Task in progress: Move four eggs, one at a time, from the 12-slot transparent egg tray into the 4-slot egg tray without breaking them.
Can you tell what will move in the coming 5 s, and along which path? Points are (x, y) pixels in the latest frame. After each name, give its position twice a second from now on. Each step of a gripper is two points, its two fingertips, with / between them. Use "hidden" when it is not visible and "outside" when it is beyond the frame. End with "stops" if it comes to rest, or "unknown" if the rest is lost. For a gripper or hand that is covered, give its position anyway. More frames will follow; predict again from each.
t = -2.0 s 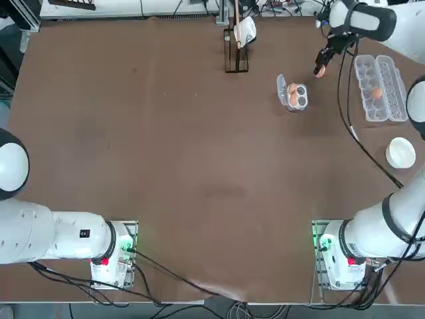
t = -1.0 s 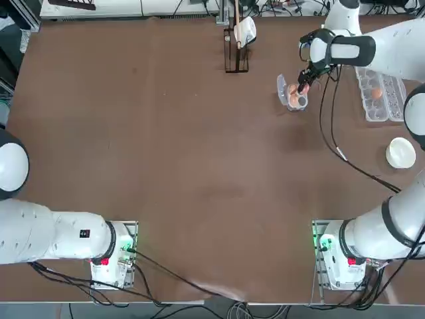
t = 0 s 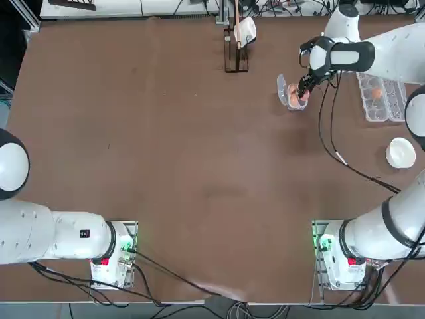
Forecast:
right gripper: (300, 96)/(309, 92) (299, 97)/(311, 91) (308, 95)/(321, 87) (327, 89)/(336, 80) (346, 84)/(352, 73) (359, 87)/(363, 73) (371, 91)/(373, 75) (379, 95)/(380, 76) (380, 97)/(380, 78) (380, 99)/(380, 80) (380, 101)/(379, 83)

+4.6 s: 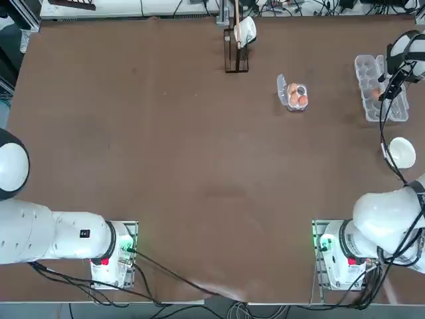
brown egg: (377, 93) (377, 93) (377, 93) (377, 93) (377, 93) (377, 93) (378, 90) (380, 84) (379, 77) (369, 68) (353, 60)
right gripper: (381, 100)/(380, 80) (379, 101)/(378, 83) (378, 102)/(377, 86) (378, 102)/(376, 86) (377, 101)/(376, 86) (377, 100)/(376, 86) (378, 97)/(377, 83) (380, 90)/(380, 77) (379, 83)/(380, 70) (369, 74)/(371, 62) (350, 65)/(355, 56)

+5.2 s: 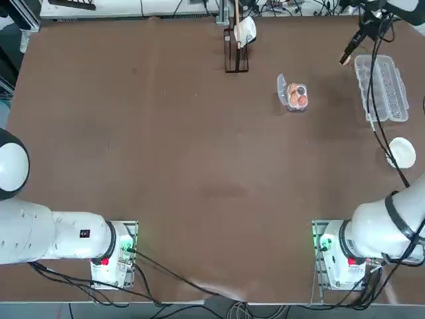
brown egg: (345, 59) (327, 58) (311, 65) (305, 75) (304, 79) (303, 82) (303, 85) (302, 88) stops
right gripper: (341, 63)/(348, 56) (322, 61)/(330, 56) (307, 68)/(315, 63) (301, 77)/(309, 72) (300, 82)/(309, 76) (299, 86)/(309, 80) (299, 87)/(309, 82) (298, 88)/(311, 82) (298, 84)/(313, 78) (303, 70)/(319, 65) (319, 54)/(337, 50)

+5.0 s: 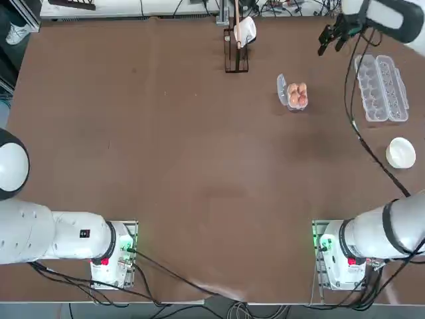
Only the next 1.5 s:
right gripper: (319, 54)/(337, 50) (339, 41)/(360, 38) (352, 36)/(375, 33) (359, 33)/(383, 30)

